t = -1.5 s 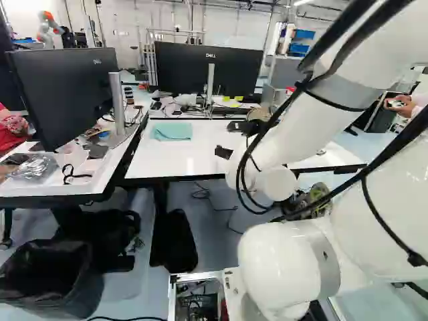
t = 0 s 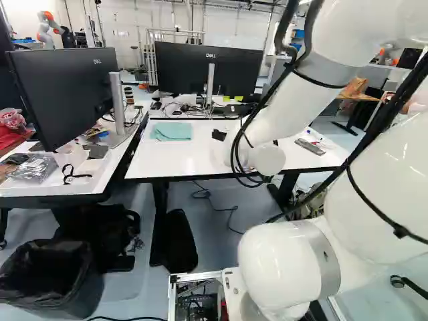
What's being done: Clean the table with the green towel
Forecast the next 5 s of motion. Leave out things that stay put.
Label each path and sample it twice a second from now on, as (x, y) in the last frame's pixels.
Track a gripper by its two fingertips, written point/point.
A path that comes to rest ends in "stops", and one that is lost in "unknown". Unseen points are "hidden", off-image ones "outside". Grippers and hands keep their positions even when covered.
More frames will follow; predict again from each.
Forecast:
robot's right gripper: (217, 131)/(244, 131) (209, 120)/(237, 119) (200, 113)/(227, 112) (190, 111)/(216, 110) (181, 109)/(206, 107) (175, 106)/(199, 104) (170, 110)/(193, 108) (164, 120)/(187, 117) (163, 130)/(186, 127) stops

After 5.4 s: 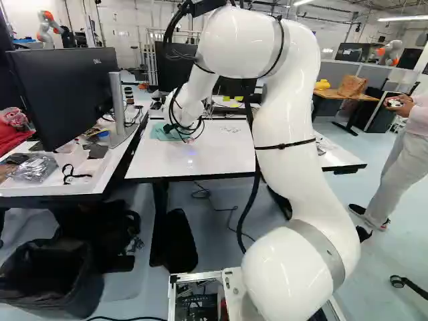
green towel: (171, 132) (171, 131) (171, 131) (171, 131) (171, 131) (171, 131) (171, 130) (173, 130) (180, 127) (191, 121) (202, 116)
robot's right gripper: (165, 132)/(185, 129) (174, 131)/(176, 131) (174, 131)/(176, 131) (167, 132)/(183, 129) (165, 134)/(187, 131) (168, 134)/(183, 132) (174, 134)/(177, 133) (175, 130)/(178, 130) (184, 123)/(187, 123) (193, 116)/(196, 116) (201, 112)/(205, 112)

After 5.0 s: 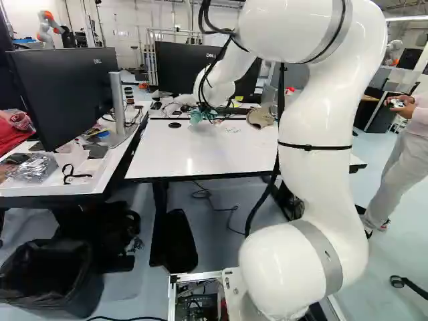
green towel: (202, 116) (209, 115) (215, 116) (214, 120) (213, 123) (213, 124) (213, 125) (213, 126) (213, 127) (215, 128) (217, 126)
robot's right gripper: (201, 112)/(205, 112) (210, 111)/(213, 111) (214, 110)/(217, 110) (214, 114)/(217, 114) (213, 119)/(216, 119) (213, 120)/(216, 120) (214, 122)/(217, 122) (214, 126)/(217, 126) (214, 131)/(217, 131) (215, 133)/(218, 133) (220, 130)/(223, 130)

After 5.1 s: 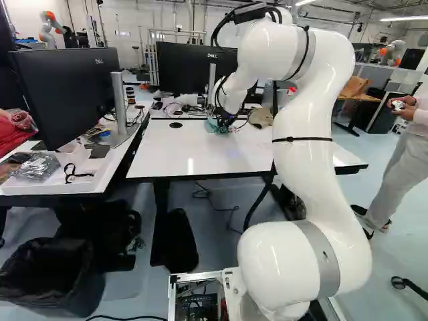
green towel: (218, 126) (221, 123) (225, 122) (232, 123) (232, 125) (230, 126) (227, 126) (224, 124) (222, 122) (225, 122) (231, 123)
robot's right gripper: (221, 130)/(224, 130) (223, 126)/(226, 126) (230, 125)/(232, 125) (237, 127)/(239, 127) (238, 131)/(241, 131) (232, 131)/(235, 131) (223, 130)/(226, 130) (217, 128)/(220, 128) (220, 125)/(223, 125) (228, 126)/(231, 126) (236, 127)/(239, 127)

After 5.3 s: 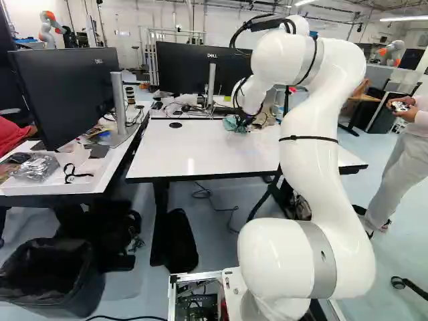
green towel: (235, 124) (238, 128) (233, 129) (231, 127) (228, 125) (225, 123) (224, 123) (221, 124) (219, 128) (218, 130) (219, 132)
robot's right gripper: (239, 129)/(242, 129) (241, 132)/(244, 133) (234, 133)/(237, 134) (228, 131)/(231, 132) (227, 128)/(230, 128) (226, 126)/(228, 126) (225, 123)/(228, 123) (221, 120)/(225, 120) (218, 123)/(221, 123) (219, 127)/(222, 127) (220, 129)/(223, 129)

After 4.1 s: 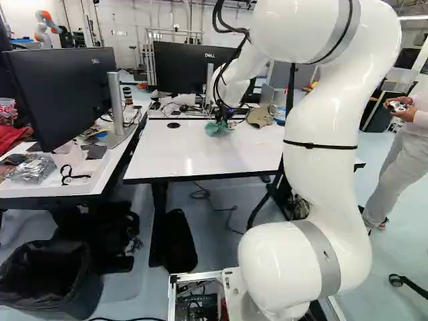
green towel: (218, 128) (219, 130) (219, 132) (221, 129) (224, 118) (223, 115) (219, 114) (216, 116) (216, 119) stops
robot's right gripper: (218, 124)/(221, 124) (219, 128)/(223, 128) (220, 129)/(223, 129) (222, 124)/(226, 124) (225, 115)/(228, 115) (226, 112)/(229, 112) (221, 109)/(224, 109) (218, 112)/(221, 112) (217, 116)/(220, 116) (217, 121)/(220, 121) (217, 122)/(220, 122)

